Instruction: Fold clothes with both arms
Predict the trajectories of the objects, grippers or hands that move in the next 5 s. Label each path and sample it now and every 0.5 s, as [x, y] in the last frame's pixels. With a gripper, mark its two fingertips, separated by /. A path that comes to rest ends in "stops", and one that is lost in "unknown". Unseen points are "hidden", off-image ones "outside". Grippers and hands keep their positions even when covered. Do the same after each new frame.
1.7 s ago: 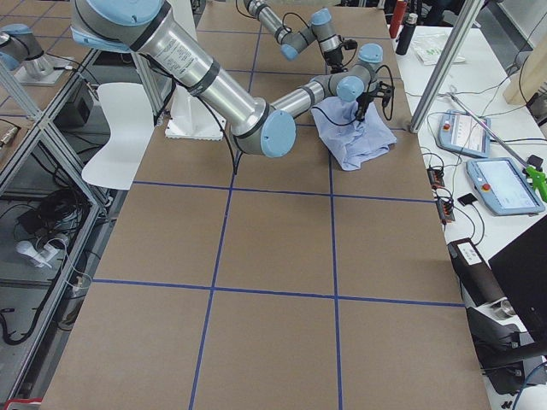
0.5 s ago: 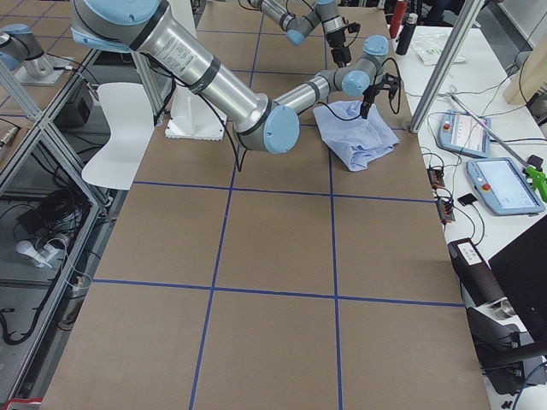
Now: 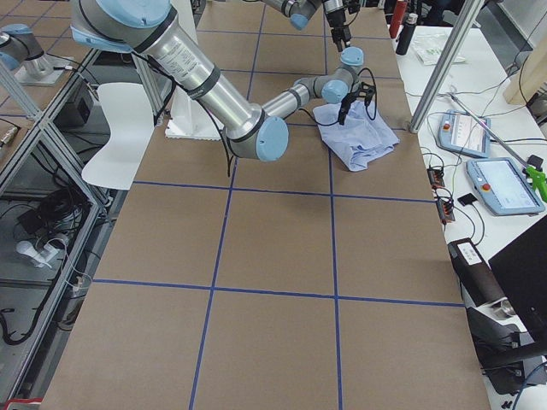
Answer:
robot's right gripper: [348, 109]/[342, 124] [337, 126]/[331, 141] [345, 142]/[340, 157] [353, 150]/[350, 165] [357, 148]/[356, 163] [360, 129]/[360, 145] [356, 139]/[355, 154] [355, 145]/[353, 159] [357, 153]/[355, 162] [349, 162]/[349, 162] [317, 154]/[317, 155]

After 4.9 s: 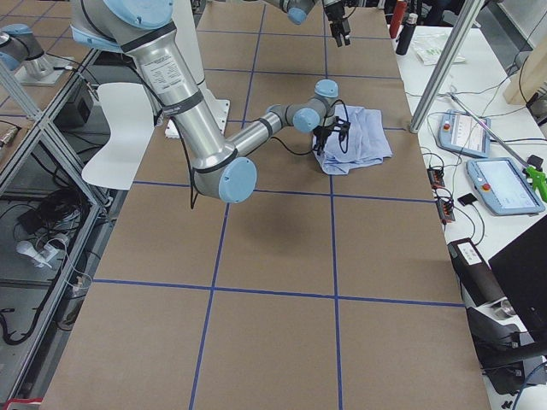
light blue shirt: [351, 140] [343, 143] [335, 146] [328, 149] [327, 149] [327, 149] [328, 149] [328, 149] [329, 149] [335, 150] [341, 152]
robot's right gripper: [320, 155]/[320, 155] [289, 150]/[288, 151] [296, 138]/[291, 149] [322, 135]/[325, 151] [336, 142]/[345, 158] [330, 145]/[339, 161] [326, 149]/[333, 163] [329, 155]/[329, 156] [338, 149]/[338, 149] [354, 151]/[355, 152] [363, 151]/[364, 153]

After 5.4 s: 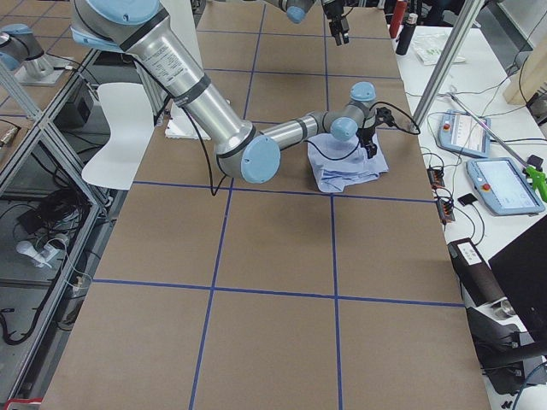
robot's left gripper: [340, 46]/[346, 44] [337, 42]/[343, 40] [334, 28]/[334, 31] [337, 5]/[333, 13] outside/[330, 2] outside/[330, 2] outside/[322, 5] outside outside stops
robot's right gripper: [363, 147]/[370, 157] [362, 136]/[370, 152] [355, 140]/[362, 157] [339, 171]/[349, 189] [320, 202]/[326, 223] [314, 219]/[316, 244] [294, 241]/[294, 267] [289, 244]/[287, 272] [288, 244]/[285, 272] [281, 250]/[280, 279] [281, 251]/[279, 280]

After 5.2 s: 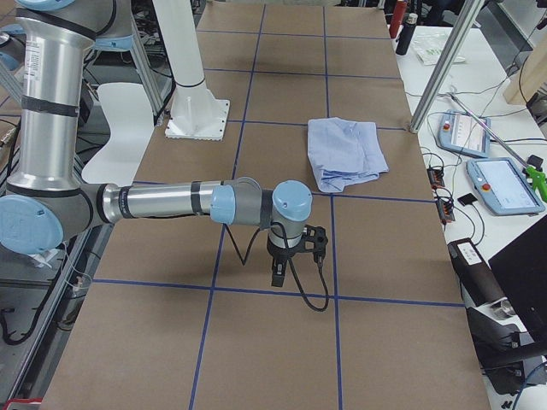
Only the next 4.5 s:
robot's right gripper: [278, 253]/[276, 282] [272, 258]/[269, 286] [272, 258]/[268, 287] [273, 261]/[268, 290] [281, 266]/[277, 295] [288, 265]/[284, 294] [295, 266]/[294, 295] [291, 263]/[291, 293] stops

